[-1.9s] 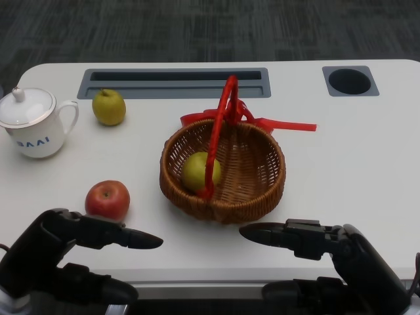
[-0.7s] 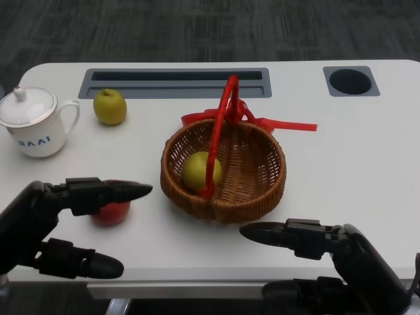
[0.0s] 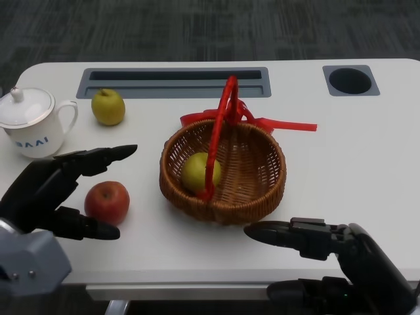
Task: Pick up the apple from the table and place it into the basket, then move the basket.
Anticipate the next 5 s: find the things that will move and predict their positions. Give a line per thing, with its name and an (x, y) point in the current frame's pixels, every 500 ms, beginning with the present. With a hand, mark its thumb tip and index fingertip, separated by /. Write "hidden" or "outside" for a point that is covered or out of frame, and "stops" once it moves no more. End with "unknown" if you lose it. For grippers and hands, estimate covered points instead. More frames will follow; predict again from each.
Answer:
red apple: (108, 203) (108, 203) (111, 198) (118, 196) (119, 192) (130, 169) (140, 147) (150, 125) (174, 144) (197, 163) (220, 182)
left robot hand: (119, 234)/(136, 148) (118, 245)/(135, 171) (122, 231)/(130, 167) (129, 222)/(131, 164) (136, 207)/(136, 161) (143, 192)/(147, 135) (151, 177)/(158, 109) (159, 161)/(169, 83) (171, 170)/(186, 91) (183, 179)/(203, 99) (196, 188)/(220, 108)
right robot hand: (267, 291)/(244, 230) (271, 292)/(248, 229) (275, 295)/(251, 232) (278, 306)/(254, 239) (280, 314)/(259, 244) (279, 311)/(257, 244) (278, 309)/(255, 244) (278, 307)/(253, 243) (276, 308)/(252, 244) (275, 309)/(252, 245) (274, 310)/(252, 246)

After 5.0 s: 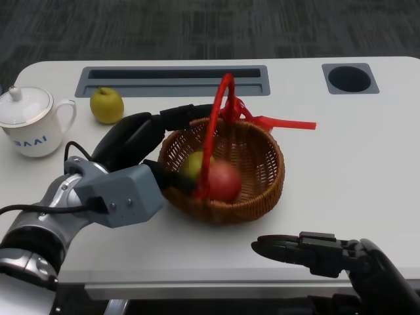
red apple: (220, 182) (229, 190) (235, 191) (236, 190) (236, 190) (236, 190) (235, 190) (236, 191) (240, 192) (246, 182) (259, 167)
wicker basket with red handle: (223, 165) (225, 166) (226, 167) (226, 167) (226, 167) (226, 167) (225, 167) (230, 166) (239, 166) (249, 156) (263, 143)
yellow-green apple: (199, 171) (199, 174) (199, 175) (199, 175) (199, 175) (199, 175) (198, 175) (202, 172) (210, 166) (222, 155) (240, 140)
left robot hand: (196, 188)/(220, 108) (184, 188)/(205, 92) (169, 184)/(186, 85) (156, 190)/(170, 100) (150, 200)/(164, 115) (146, 205)/(161, 122) (145, 210)/(159, 128) (145, 212)/(159, 130) (144, 211)/(158, 129) (143, 209)/(155, 129) (140, 209)/(150, 130)
right robot hand: (274, 310)/(252, 246) (277, 309)/(253, 246) (290, 291)/(264, 230) (289, 255)/(257, 201) (280, 225)/(242, 178) (276, 212)/(238, 172) (274, 222)/(235, 191) (271, 235)/(234, 207) (268, 244)/(235, 212) (267, 230)/(239, 196) (273, 209)/(250, 174)

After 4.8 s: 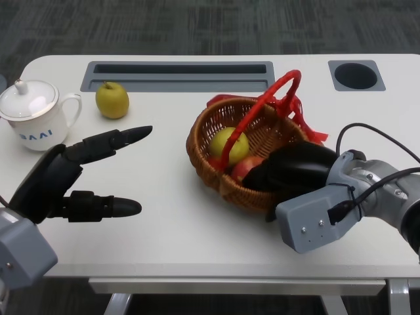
red apple: (250, 175) (272, 155) (295, 136) (316, 125) hidden hidden hidden (352, 129) stops
wicker basket with red handle: (255, 149) (276, 133) (297, 117) (321, 106) (343, 103) (352, 104) (358, 105) (354, 106) stops
yellow-green apple: (229, 146) (258, 131) (286, 115) (309, 103) (334, 101) (342, 101) (346, 100) (350, 103) stops
left robot hand: (141, 208)/(152, 129) (137, 211)/(148, 133) (133, 215)/(143, 137) (121, 245)/(133, 162) (115, 253)/(129, 170) (111, 262)/(126, 177) (107, 272)/(123, 186) (108, 270)/(124, 185) (112, 265)/(128, 180) (118, 257)/(136, 172) (122, 251)/(140, 167)
right robot hand: (267, 219)/(242, 184) (281, 194)/(262, 159) (296, 169)/(282, 134) (314, 155)/(306, 120) (336, 149)/(338, 116) (344, 149)/(348, 116) (348, 151)/(352, 118) (343, 156)/(345, 109) (339, 149)/(347, 89) (351, 138)/(352, 69) (369, 158)/(361, 85)

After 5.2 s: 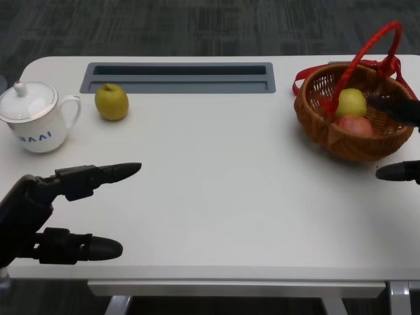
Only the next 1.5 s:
left robot hand: (123, 249)/(141, 165) (123, 247)/(141, 161) (125, 249)/(147, 162) (130, 251)/(152, 167)
right robot hand: (376, 174)/(366, 100) (343, 226)/(329, 142) (292, 249)/(272, 165) (267, 249)/(243, 173)

